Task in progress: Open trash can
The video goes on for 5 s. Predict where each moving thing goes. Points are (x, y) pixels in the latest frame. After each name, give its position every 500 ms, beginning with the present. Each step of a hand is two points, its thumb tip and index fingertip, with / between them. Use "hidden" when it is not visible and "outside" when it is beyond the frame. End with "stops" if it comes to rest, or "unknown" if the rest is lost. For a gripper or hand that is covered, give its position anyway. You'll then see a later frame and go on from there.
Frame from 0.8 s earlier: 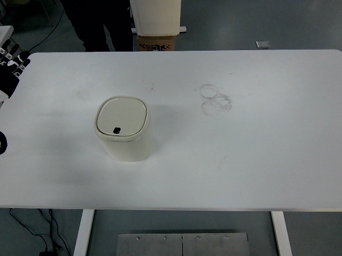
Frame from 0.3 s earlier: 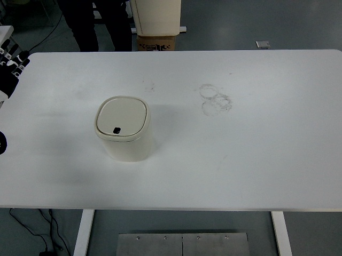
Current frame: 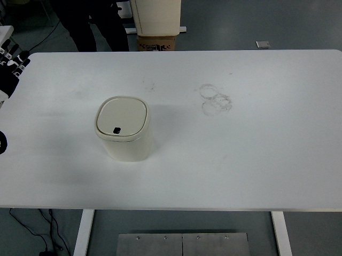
black and white robot hand: (29, 60)/(28, 52) (30, 58)/(29, 50) (31, 43)/(30, 36) (70, 65)/(70, 53) (108, 87)/(111, 70) (136, 111)/(143, 90) (131, 126)/(140, 102) (123, 140)/(133, 115) (115, 150)/(124, 125) (108, 156)/(116, 133) (105, 156)/(116, 131)

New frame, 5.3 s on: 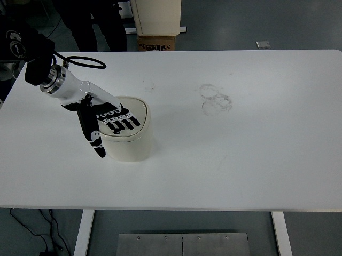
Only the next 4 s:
cream trash can lid: (122, 117) (121, 112) (122, 88) stops
black and white robot hand: (103, 157)/(114, 130) (105, 140)/(114, 114) (113, 90)/(113, 70) (104, 63)/(101, 54) (72, 44)/(73, 39) (54, 55)/(51, 46) (34, 67)/(27, 57) (26, 82)/(20, 73) (26, 81)/(20, 72)

